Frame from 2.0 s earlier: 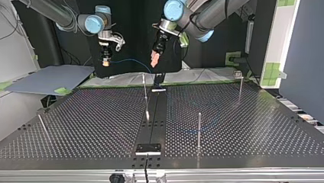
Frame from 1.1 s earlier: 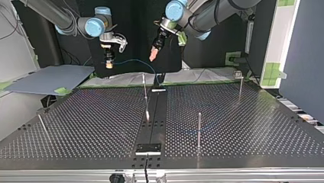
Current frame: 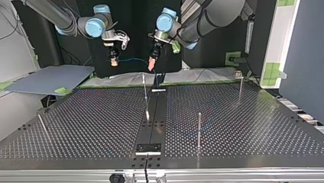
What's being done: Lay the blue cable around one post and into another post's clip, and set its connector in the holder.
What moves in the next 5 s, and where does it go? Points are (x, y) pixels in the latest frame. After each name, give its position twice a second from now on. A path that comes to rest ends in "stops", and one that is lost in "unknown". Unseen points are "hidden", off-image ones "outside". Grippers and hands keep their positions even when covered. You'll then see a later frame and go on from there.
robot's left gripper: (152, 62) (150, 62) (146, 65) (149, 65) (149, 64) (151, 67) (154, 73) (155, 76) (157, 79) (158, 82) (158, 83)
robot's right gripper: (115, 61) (116, 61) (117, 61) (115, 63) (112, 67) (113, 67) (113, 71) (113, 73) (111, 74) (107, 76) (104, 77)

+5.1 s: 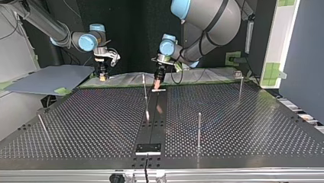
robot's left gripper: (157, 84) (156, 86) (156, 86) (156, 82) (156, 80) (154, 78) (152, 76) stops

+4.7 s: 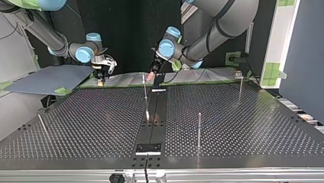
robot's left gripper: (152, 74) (155, 75) (160, 74) (172, 69) (186, 77) (196, 88) (206, 93) (207, 102) (220, 106) (220, 111) (224, 122)

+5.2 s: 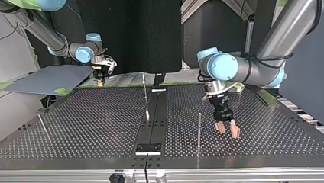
blue cable: (170, 89) (170, 89) (167, 90) (162, 90) (155, 90) (149, 90) (142, 89) (138, 88) (137, 88) (139, 88) (140, 88)
robot's left gripper: (226, 128) (217, 127) (214, 126) (214, 126) (213, 126) (213, 126) (212, 126) (212, 126) (215, 124) stops
robot's right gripper: (101, 82) (101, 82) (96, 85) (90, 90) (74, 103) (59, 100) (40, 97) (30, 98) (31, 99) (38, 100) (43, 104)

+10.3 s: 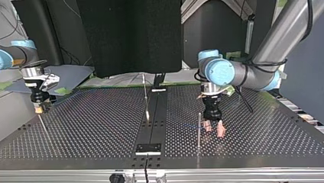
robot's left gripper: (213, 126) (208, 122) (208, 117) (209, 111) (212, 105) (217, 114) (211, 119) (211, 124) (207, 113) (206, 101) (206, 96)

